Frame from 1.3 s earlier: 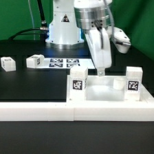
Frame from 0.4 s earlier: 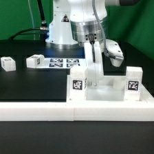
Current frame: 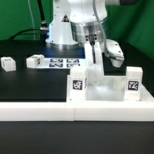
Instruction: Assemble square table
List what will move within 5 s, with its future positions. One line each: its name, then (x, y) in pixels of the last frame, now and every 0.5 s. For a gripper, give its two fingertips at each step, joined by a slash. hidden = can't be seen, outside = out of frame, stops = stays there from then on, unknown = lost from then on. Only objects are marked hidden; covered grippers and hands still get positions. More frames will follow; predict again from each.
white square tabletop: (102, 92) (99, 91) (97, 91) (95, 90) (93, 90) stops
white tagged table leg: (79, 85) (78, 84) (78, 84) (77, 83) (79, 83) (79, 83) (79, 83) (76, 84) stops
white tagged table leg: (133, 85) (132, 83) (130, 82) (128, 80) (127, 79) (127, 79) (127, 79) (127, 80) stops
gripper: (94, 76)/(95, 82) (94, 78)/(95, 80) (94, 78)/(95, 80) (80, 73)/(81, 74) (79, 73)/(80, 73) (77, 73)/(77, 73) (77, 73)/(77, 73) (75, 74)/(75, 74) (72, 73)/(81, 77) (80, 76)/(90, 84) (80, 77)/(89, 84)

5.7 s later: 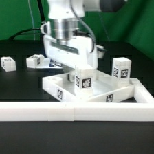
white square tabletop: (88, 86) (79, 84) (73, 83) (66, 82) (66, 82) (74, 83) (83, 85) (93, 88) (102, 92) stops
white tagged table leg: (84, 82) (94, 77) (94, 72) (94, 66) (95, 64) (99, 65) (102, 66) (111, 68) (121, 70) stops
white tagged table leg: (121, 73) (110, 66) (95, 62) (79, 59) (68, 58) (65, 61) (63, 64) (68, 67) (77, 69) stops
gripper: (67, 79)/(68, 80) (55, 79)/(57, 80) (51, 82)/(53, 82) (46, 84)/(47, 83) (46, 88)/(47, 87) (68, 91)/(68, 90) (68, 92)/(68, 91) (105, 100)/(105, 100) (107, 102)/(105, 99) (107, 106)/(102, 96) (106, 107)/(101, 96)

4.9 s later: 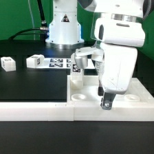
gripper: (106, 107)/(101, 96) (82, 77)/(82, 70) (65, 64)/(76, 59) (42, 54)/(61, 52) (33, 49)/(59, 49) (29, 45)/(54, 46) (31, 48)/(53, 49) (25, 48)/(44, 48) (27, 47)/(45, 48) (25, 53)/(42, 54) (19, 52)/(37, 53)

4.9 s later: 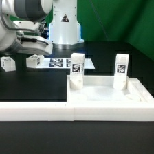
white tagged table leg: (35, 61) (35, 61) (35, 61) (35, 61) (35, 61) (34, 61) (35, 59) (38, 48) (36, 37) (33, 37) (59, 32)
gripper: (19, 52)/(37, 53) (18, 52)/(37, 54) (26, 50)/(44, 53) (25, 53)/(43, 56) (24, 59)/(42, 62) (29, 60)/(37, 61) (29, 60)/(37, 61) (34, 43)/(43, 44) (33, 39)/(42, 39) (27, 36)/(38, 35) (40, 22)/(54, 22)

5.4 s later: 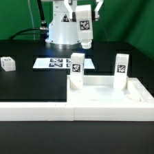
white tagged table leg: (85, 26) (98, 35) (112, 45) (126, 54) (131, 64) (133, 73) (136, 76) (139, 76) (138, 76) (134, 80) (134, 82)
gripper: (77, 21)/(91, 21) (78, 24)/(92, 24) (102, 43)/(116, 44) (117, 48)/(131, 48) (125, 59)/(139, 59) (125, 68)/(139, 69) (129, 71)/(143, 71) (134, 70)/(148, 71) (131, 69)/(145, 70) (126, 75)/(140, 75) (127, 77)/(141, 78)

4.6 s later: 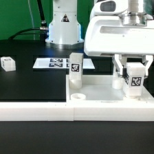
gripper: (127, 76)/(140, 77) (127, 78)/(141, 78) (119, 77)/(149, 78) (115, 73)/(145, 74) (114, 59)/(145, 59) (118, 61)/(150, 62) (121, 72)/(153, 73) (129, 72)/(144, 73) (126, 72)/(140, 75) (129, 71)/(134, 75) (124, 69)/(137, 76)

